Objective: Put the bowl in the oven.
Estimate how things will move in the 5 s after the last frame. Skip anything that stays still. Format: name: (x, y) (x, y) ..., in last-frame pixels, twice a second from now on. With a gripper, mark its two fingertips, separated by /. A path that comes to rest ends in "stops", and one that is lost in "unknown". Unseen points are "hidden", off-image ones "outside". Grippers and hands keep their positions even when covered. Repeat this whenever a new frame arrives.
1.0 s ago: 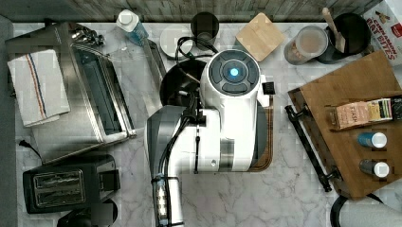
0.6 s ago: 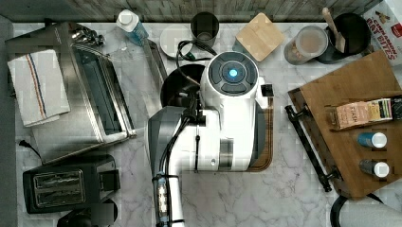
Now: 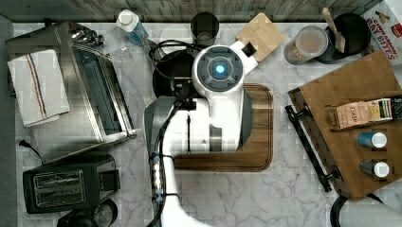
black bowl: (182, 78) hidden hidden (109, 100) (111, 98) hidden (105, 96) (90, 102) (86, 103) stops
gripper: (214, 84)/(207, 84) (188, 77)/(183, 78) (150, 86)/(146, 88) (117, 91)/(112, 93) (109, 84)/(104, 86) (115, 89)/(105, 91) (137, 84)/(112, 87) (149, 68)/(122, 69) (153, 63)/(125, 64) (150, 63)/(122, 64) (147, 62)/(120, 63)

